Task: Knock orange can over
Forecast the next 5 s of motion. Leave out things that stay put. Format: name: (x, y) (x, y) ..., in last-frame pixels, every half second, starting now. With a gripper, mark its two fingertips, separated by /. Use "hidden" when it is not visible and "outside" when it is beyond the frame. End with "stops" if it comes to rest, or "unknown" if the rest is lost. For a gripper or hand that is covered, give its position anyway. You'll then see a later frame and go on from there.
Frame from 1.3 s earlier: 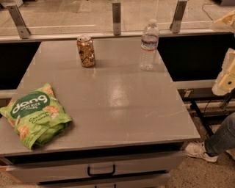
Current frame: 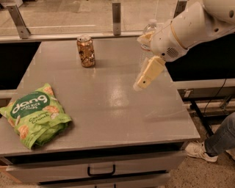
orange can: (86, 51) (86, 51) (86, 51) (86, 51) (86, 51) (86, 51) (86, 51) (89, 50) (95, 45) (96, 44) (99, 52)
robot gripper: (137, 88)/(138, 40) (133, 87)/(136, 39) (117, 82)/(124, 37) (98, 76)/(109, 36) (85, 71)/(100, 35) (73, 66)/(91, 33) (70, 61)/(87, 36) (78, 54)/(87, 39) (85, 48)/(91, 36) (88, 50)/(93, 37) (91, 60)/(95, 45)

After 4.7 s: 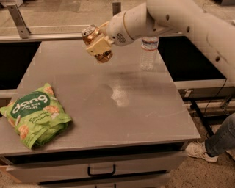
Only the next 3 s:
orange can: (97, 44) (100, 55) (99, 67) (97, 75) (91, 82) (85, 86) (85, 83)
robot gripper: (89, 51)/(93, 37) (92, 64)/(96, 49) (93, 77)/(97, 61) (91, 86)/(94, 70) (88, 96)/(90, 66) (91, 99)/(93, 55) (106, 86)/(109, 42)

